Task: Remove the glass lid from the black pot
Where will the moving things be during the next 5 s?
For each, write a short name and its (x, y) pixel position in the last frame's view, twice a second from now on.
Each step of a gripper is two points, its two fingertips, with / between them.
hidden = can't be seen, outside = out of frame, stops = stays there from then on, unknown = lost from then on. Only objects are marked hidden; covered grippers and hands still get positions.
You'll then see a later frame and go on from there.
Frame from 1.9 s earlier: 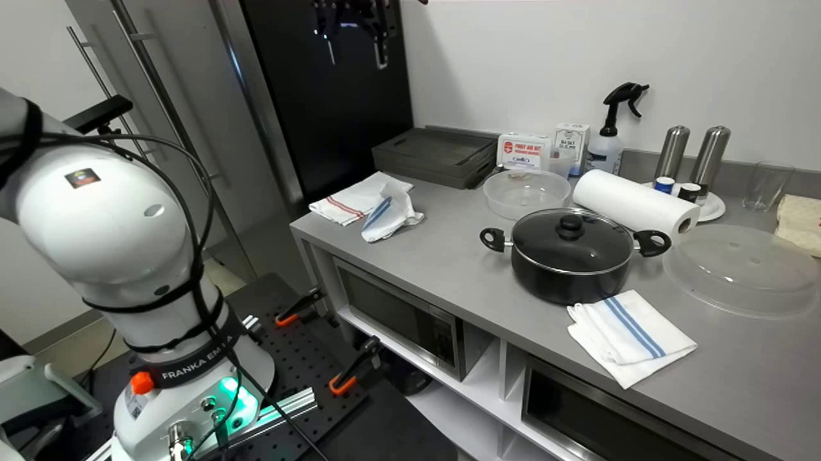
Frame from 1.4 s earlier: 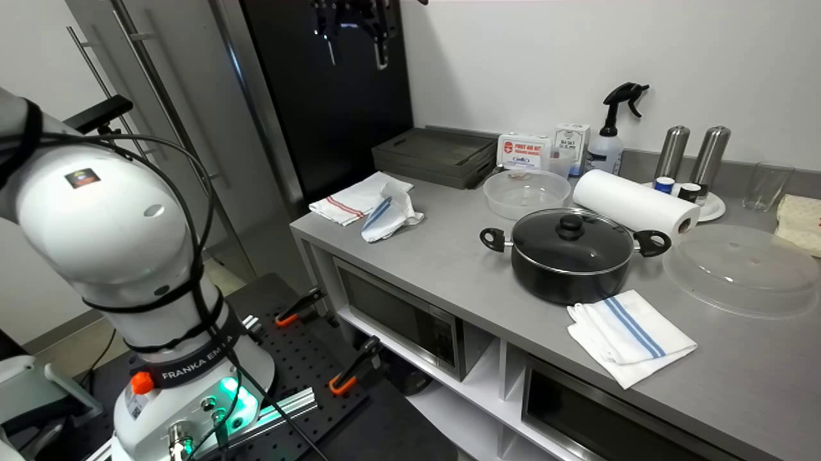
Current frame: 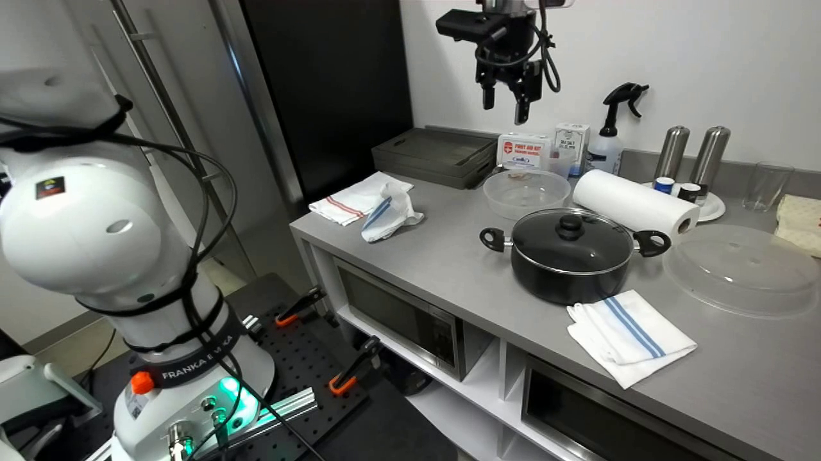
gripper: (520, 124)/(490, 111) (565, 148)/(541, 131) (589, 174)/(572, 155) (597, 193)/(582, 173) (592, 199)/(578, 178) (583, 212)/(571, 191) (575, 226)/(564, 205) (572, 234)/(562, 212) (572, 240)/(564, 218) (575, 239)/(568, 218) (576, 235)/(572, 222)

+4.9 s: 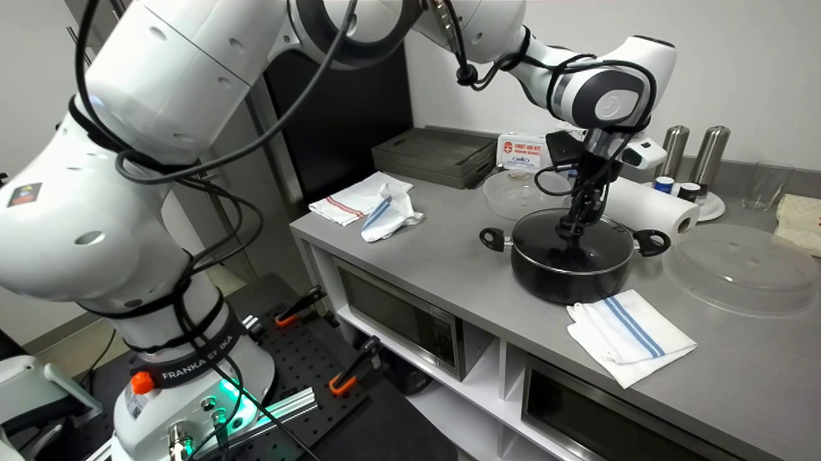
glass lid with black knob: (572, 239) (573, 238) (578, 222) (567, 202) (534, 192) (502, 187) (473, 192) (455, 203) (445, 213) (443, 219) (448, 227)
gripper: (576, 235)/(572, 222) (576, 234)/(572, 222) (583, 218)/(578, 206) (581, 190)/(574, 178) (545, 181)/(536, 171) (508, 176)/(498, 168) (481, 183)/(471, 177) (462, 194)/(451, 189) (452, 205)/(441, 200) (450, 211)/(439, 206) (455, 218)/(444, 212)

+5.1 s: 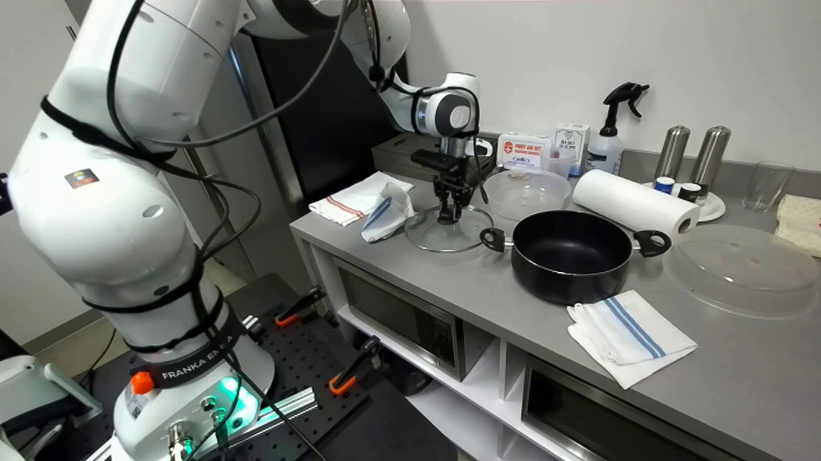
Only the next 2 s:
gripper: (456, 219)/(445, 214) (464, 228)/(452, 222) (465, 230)/(454, 224) (473, 225)/(453, 214) (475, 212)/(454, 201)

